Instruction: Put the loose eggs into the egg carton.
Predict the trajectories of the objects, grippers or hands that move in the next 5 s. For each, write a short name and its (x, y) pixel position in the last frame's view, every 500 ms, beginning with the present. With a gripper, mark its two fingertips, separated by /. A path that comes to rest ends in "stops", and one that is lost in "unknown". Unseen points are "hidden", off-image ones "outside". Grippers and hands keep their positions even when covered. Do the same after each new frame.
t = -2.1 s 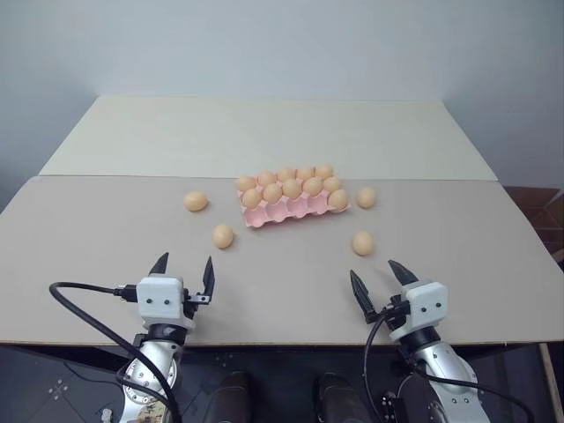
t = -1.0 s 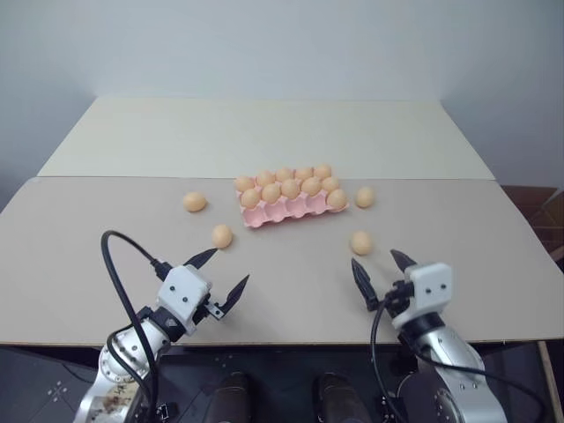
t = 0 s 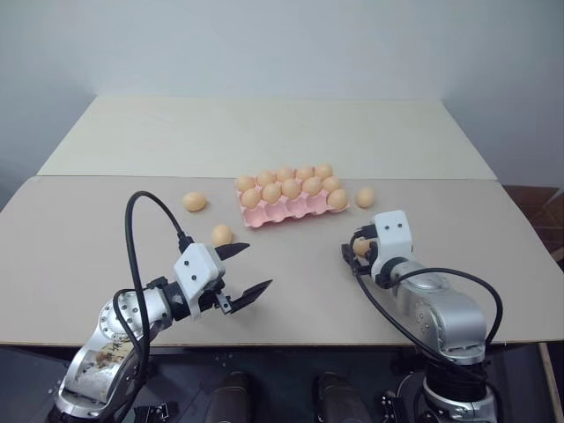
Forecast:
brown egg: (362, 243) (359, 234) (331, 192) (319, 199) stops
left gripper: (250, 244)/(272, 279) (245, 243)/(269, 277) (227, 245)/(254, 273) (233, 242)/(260, 271) (236, 240)/(262, 269) (236, 240)/(262, 269) (238, 239)/(265, 267) (256, 232)/(281, 264) (278, 224)/(299, 259) (281, 227)/(302, 261) (282, 227)/(303, 262)
right gripper: (343, 245)/(379, 240) (348, 239)/(371, 233) (322, 197)/(344, 192) (308, 203)/(330, 198) (306, 204)/(332, 198) (307, 202)/(341, 195) (330, 227)/(366, 216) (344, 220)/(379, 213) (351, 181)/(388, 180) (351, 183)/(385, 183) (355, 197)/(377, 196)

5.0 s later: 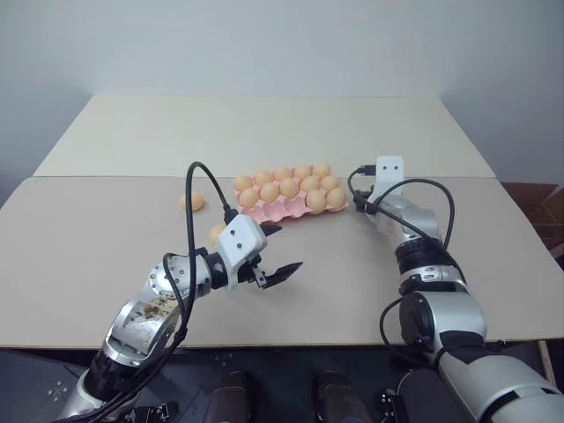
brown egg: (366, 197) (352, 188) (295, 195) (296, 203) (297, 205) (297, 205) (298, 205) (300, 206) stops
brown egg: (222, 236) (222, 236) (222, 236) (222, 236) (222, 236) (222, 236) (224, 234) (232, 223) (241, 213) (262, 208) (276, 207)
left gripper: (282, 227)/(303, 262) (265, 229)/(288, 260) (225, 233)/(253, 257) (223, 231)/(252, 255) (223, 236)/(253, 259) (210, 245)/(244, 262) (196, 234)/(230, 238) (211, 223)/(240, 227) (226, 211)/(250, 216) (249, 205)/(271, 212) (264, 203)/(286, 212)
right gripper: (355, 197)/(377, 196) (342, 191)/(364, 189) (285, 200)/(307, 194) (285, 202)/(309, 196) (291, 207)/(322, 195) (319, 271)/(341, 239) (311, 298)/(328, 257) (308, 293)/(325, 251) (305, 287)/(322, 245) (303, 284)/(319, 242) (300, 283)/(318, 241)

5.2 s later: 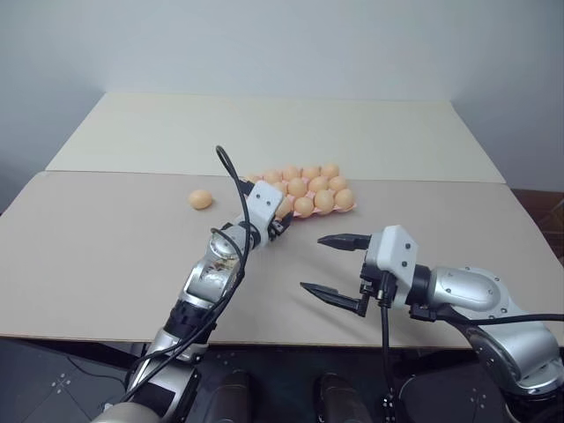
brown egg: (200, 199) (200, 199) (200, 199) (200, 199) (198, 196) (191, 188) (210, 190) (253, 197) (272, 203) (271, 208) (269, 214)
left gripper: (270, 203)/(293, 212) (226, 220)/(255, 227) (189, 221)/(221, 227) (161, 207)/(198, 211) (163, 194)/(196, 197) (173, 189)/(197, 192) (198, 191)/(219, 195) (241, 194)/(263, 202) (260, 198)/(282, 208) (257, 203)/(282, 214) (255, 208)/(282, 220)
right gripper: (300, 283)/(317, 241) (300, 273)/(323, 235) (295, 258)/(322, 224) (286, 241)/(315, 211) (273, 230)/(304, 201) (266, 223)/(298, 193) (267, 227)/(299, 197) (280, 247)/(308, 215) (287, 259)/(313, 224) stops

